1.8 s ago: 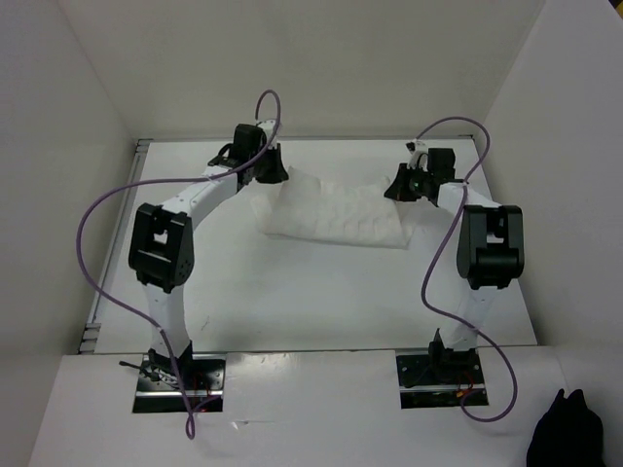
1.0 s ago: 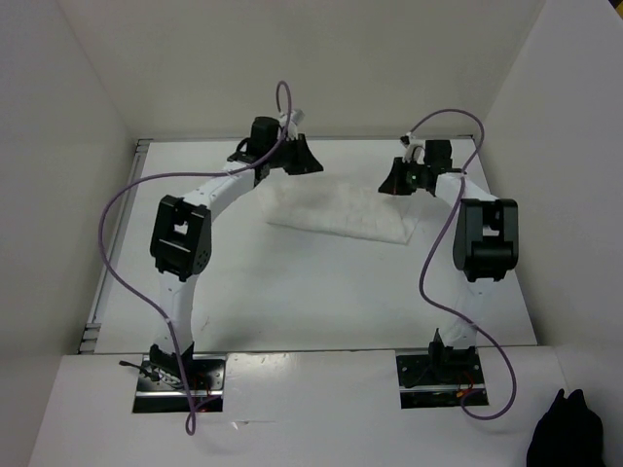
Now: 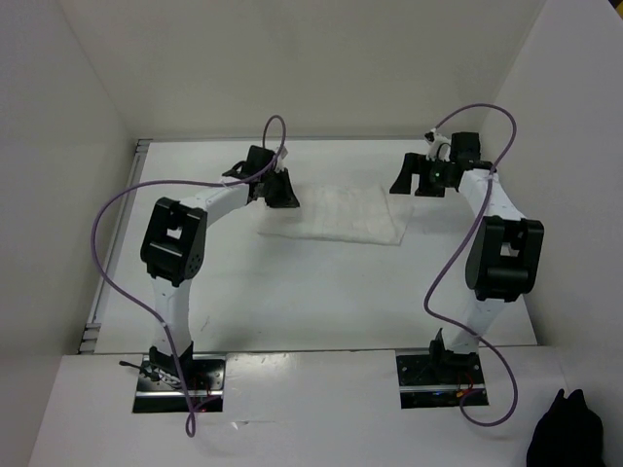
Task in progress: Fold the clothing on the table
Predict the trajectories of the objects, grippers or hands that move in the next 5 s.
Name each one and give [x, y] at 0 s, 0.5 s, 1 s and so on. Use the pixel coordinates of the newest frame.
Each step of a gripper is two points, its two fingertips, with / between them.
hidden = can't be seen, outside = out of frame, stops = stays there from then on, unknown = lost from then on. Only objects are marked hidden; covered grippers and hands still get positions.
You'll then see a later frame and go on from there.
robot's left gripper: [298, 206]/[299, 205] [287, 200]/[289, 200] [281, 207]/[283, 207] [277, 209]/[279, 209] [266, 215]/[268, 214] [283, 230]/[285, 230] [302, 240]/[304, 240] [310, 242]/[311, 242] [311, 241]/[312, 241] [310, 243]/[311, 243] [298, 224]/[300, 224]
robot's right gripper: [390, 192]/[413, 194] [391, 215]/[415, 219] [388, 216]/[411, 222] [384, 216]/[390, 218] [388, 224]/[388, 224] [390, 194]/[390, 194] [372, 180]/[372, 180] [344, 193]/[344, 193] [325, 194]/[325, 194] [312, 213]/[312, 213] [312, 217]/[312, 217]

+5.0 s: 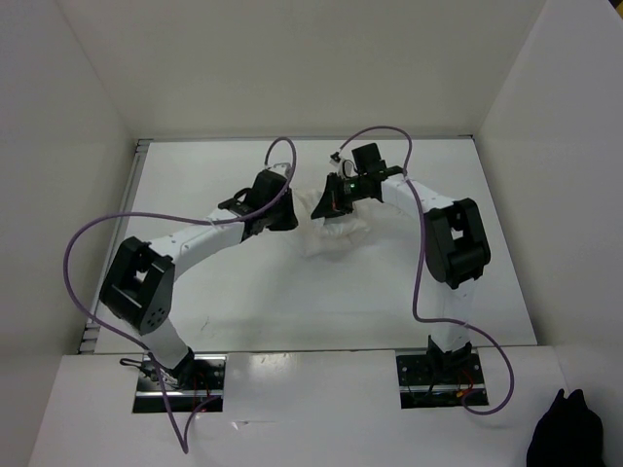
white cloth garment: [331, 224] [323, 228] [319, 230] [313, 236] [308, 234] [310, 234] [312, 233] [315, 235] stops
robot's left gripper: [293, 223]/[296, 223] [271, 251]/[271, 250] [268, 250]/[269, 250] [264, 248]/[265, 247] [264, 235]/[265, 234] [271, 243]/[272, 243] [274, 235]/[276, 235] [271, 235]/[273, 235] [318, 234]/[318, 234] [326, 239]/[326, 239] [319, 218]/[319, 218]
robot's right gripper: [312, 217]/[312, 217] [302, 219]/[302, 219] [292, 226]/[292, 226] [276, 243]/[291, 240] [314, 190]/[329, 188] [316, 223]/[323, 223] [329, 225]/[334, 226] [335, 233]/[337, 237] [346, 233]/[347, 233] [356, 254]/[356, 254] [352, 211]/[352, 211]

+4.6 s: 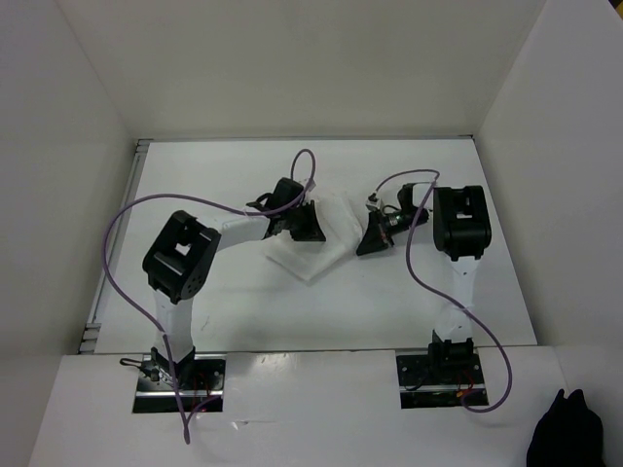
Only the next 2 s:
white cloth garment: [316, 238] [318, 238] [320, 237] [325, 230] [315, 228]
robot's left gripper: [325, 239]/[325, 239] [317, 219]/[317, 219] [298, 248]/[298, 248] [297, 228]/[297, 228] [261, 182]/[290, 178]
robot's right gripper: [357, 253]/[357, 253] [349, 215]/[349, 215] [343, 242]/[343, 242] [345, 239]/[345, 239] [352, 186]/[373, 178]

